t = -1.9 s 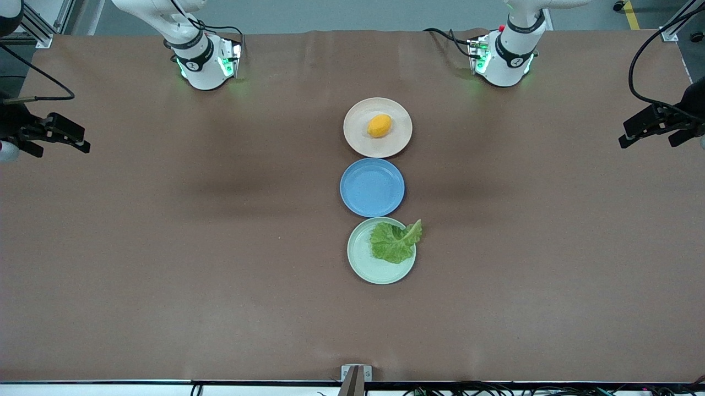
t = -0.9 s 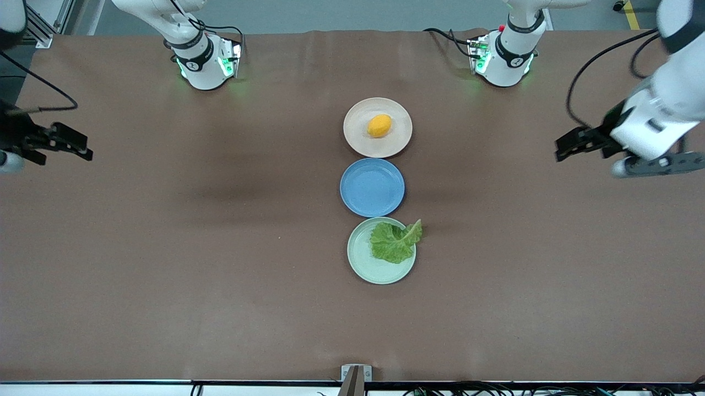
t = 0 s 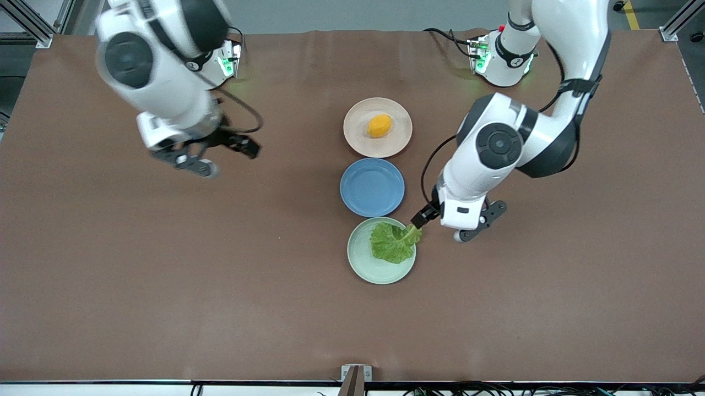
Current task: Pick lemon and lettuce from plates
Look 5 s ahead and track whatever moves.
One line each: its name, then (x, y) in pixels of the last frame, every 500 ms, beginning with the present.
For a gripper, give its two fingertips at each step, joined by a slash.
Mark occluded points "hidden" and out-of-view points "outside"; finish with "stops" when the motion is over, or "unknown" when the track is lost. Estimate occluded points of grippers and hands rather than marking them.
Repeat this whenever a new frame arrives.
yellow lemon: (379, 125) (379, 125) (379, 125) (379, 125) (379, 125) (379, 125) (373, 130) (326, 157) (249, 194) (198, 211) (194, 206)
green lettuce leaf: (394, 241) (394, 241) (394, 241) (394, 241) (394, 241) (394, 241) (394, 241) (394, 241) (410, 243) (449, 237) (489, 216)
robot's left gripper: (419, 223)/(445, 203) (380, 246)/(400, 225) (377, 250)/(397, 230) (380, 248)/(397, 232) (380, 244)/(396, 229) (382, 241)/(394, 230) (385, 239)/(392, 232) (386, 237)/(388, 235) (387, 244)/(389, 243) (444, 229)/(446, 227) (485, 208)/(487, 207)
robot's right gripper: (220, 142)/(254, 155) (322, 113)/(349, 128) (355, 111)/(378, 126) (365, 126)/(384, 143) (371, 124)/(390, 140) (373, 119)/(391, 133) (373, 126)/(386, 137) (327, 146)/(346, 156) (233, 205)/(254, 209) (182, 216)/(202, 215) (189, 210)/(207, 207)

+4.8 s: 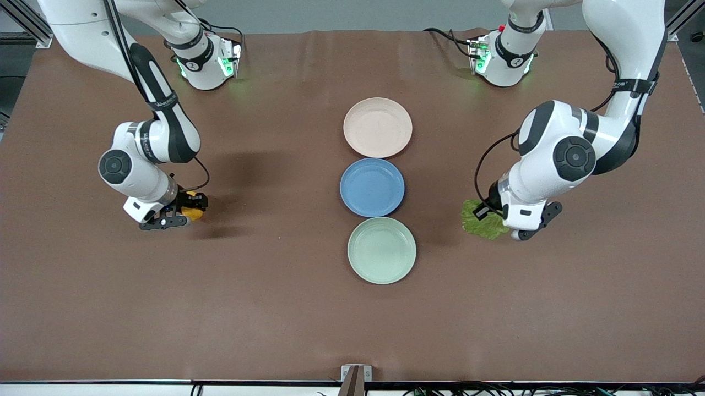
green lettuce leaf: (486, 218) (496, 213) (506, 208) (507, 210) (503, 214) stops
robot's left gripper: (478, 211)/(480, 210) (491, 203)/(492, 202) (504, 199)/(505, 198) (500, 204)/(502, 203) (497, 211)/(502, 207) (518, 200)/(544, 190) (545, 171)/(579, 163) (596, 149)/(636, 143) (618, 140)/(661, 135) (626, 152)/(668, 147) (626, 153)/(668, 148)
robot's right gripper: (183, 211)/(202, 209) (194, 210)/(211, 206) (188, 212)/(213, 207) (174, 221)/(202, 215) (144, 222)/(175, 220) (153, 220)/(187, 222) (115, 214)/(152, 217) (80, 201)/(119, 203) (64, 203)/(104, 206) (68, 203)/(105, 207) (73, 204)/(110, 206)

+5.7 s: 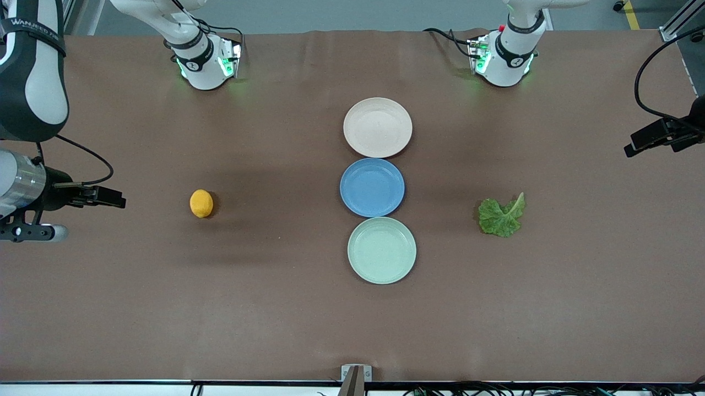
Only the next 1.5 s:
robot's right gripper: (85, 203)/(123, 204) (100, 202)/(142, 200) (76, 202)/(117, 202) (67, 188)/(109, 186)

